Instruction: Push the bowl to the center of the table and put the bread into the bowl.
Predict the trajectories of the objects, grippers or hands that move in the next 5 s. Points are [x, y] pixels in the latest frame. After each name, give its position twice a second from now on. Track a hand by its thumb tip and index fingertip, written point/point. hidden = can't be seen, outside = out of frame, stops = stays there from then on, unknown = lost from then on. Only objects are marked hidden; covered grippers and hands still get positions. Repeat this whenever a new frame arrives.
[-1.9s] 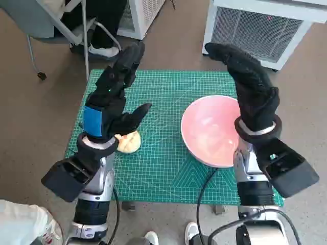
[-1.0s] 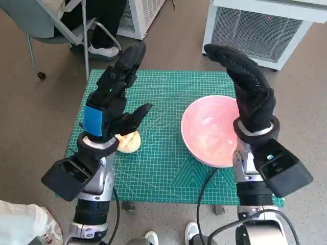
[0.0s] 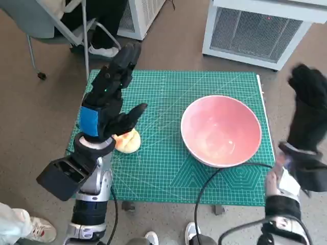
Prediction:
pink bowl: [221, 131] [221, 131] [221, 131] [221, 131] [203, 125] [191, 121] [185, 119] [181, 118] stops
hand on the left: [146, 105]/[138, 44] [144, 105]/[136, 48] [141, 105]/[132, 47] [137, 107]/[127, 49] [129, 110]/[117, 52] [119, 117]/[107, 60] [103, 131]/[92, 77] [85, 148]/[82, 97] [68, 171]/[89, 129] [70, 178]/[99, 143] [79, 176]/[107, 148]
hand on the right: [326, 107]/[293, 76] [326, 122]/[293, 97] [305, 125]/[272, 110] [285, 114]/[263, 104] [272, 99]/[250, 90] [264, 86]/[241, 78] [262, 74]/[237, 67] [267, 61]/[234, 49] [275, 53]/[218, 27] [278, 65]/[212, 36] [273, 67]/[209, 41]

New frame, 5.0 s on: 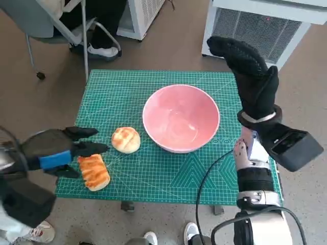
oblong striped bread: [95, 168] [95, 168] [94, 168] [92, 167] [90, 166] [129, 123] [161, 96] [176, 101] [174, 115] [175, 122] [177, 125]
hand on the left: [79, 176]/[107, 148] [83, 180]/[112, 158] [84, 181]/[113, 163] [83, 178]/[109, 161] [82, 175]/[105, 160] [121, 133]/[143, 116] [154, 106]/[176, 90] [167, 109]/[191, 96] [163, 118]/[193, 101] [150, 115]/[182, 87] [134, 116]/[163, 81]
hand on the right: [273, 67]/[209, 41] [275, 68]/[211, 41] [275, 69]/[211, 41] [274, 70]/[211, 43] [273, 71]/[211, 44] [277, 71]/[213, 42] [282, 71]/[216, 42] [286, 74]/[219, 42] [288, 76]/[220, 42] stops

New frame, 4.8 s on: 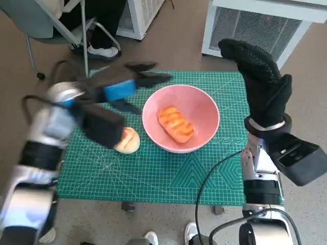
round bread bun: [126, 140] [126, 140] [126, 140] [126, 140] [128, 139] [127, 138] [126, 121] [143, 94] [177, 103] [183, 114] [188, 113]
hand on the left: [139, 112]/[170, 77] [126, 122]/[153, 87] [113, 132]/[136, 97] [113, 144]/[136, 116] [117, 147]/[140, 123] [118, 146]/[139, 127] [116, 129]/[138, 112] [131, 104]/[157, 83] [164, 111]/[193, 90] [168, 119]/[200, 92] [176, 112]/[202, 69]
hand on the right: [289, 76]/[221, 43] [286, 76]/[219, 44] [284, 75]/[218, 45] [284, 75]/[217, 45] [284, 75]/[217, 45] [285, 75]/[218, 44] [286, 75]/[218, 44] [286, 74]/[219, 44] [283, 72]/[218, 43] [283, 72]/[217, 43] [286, 70]/[218, 39]

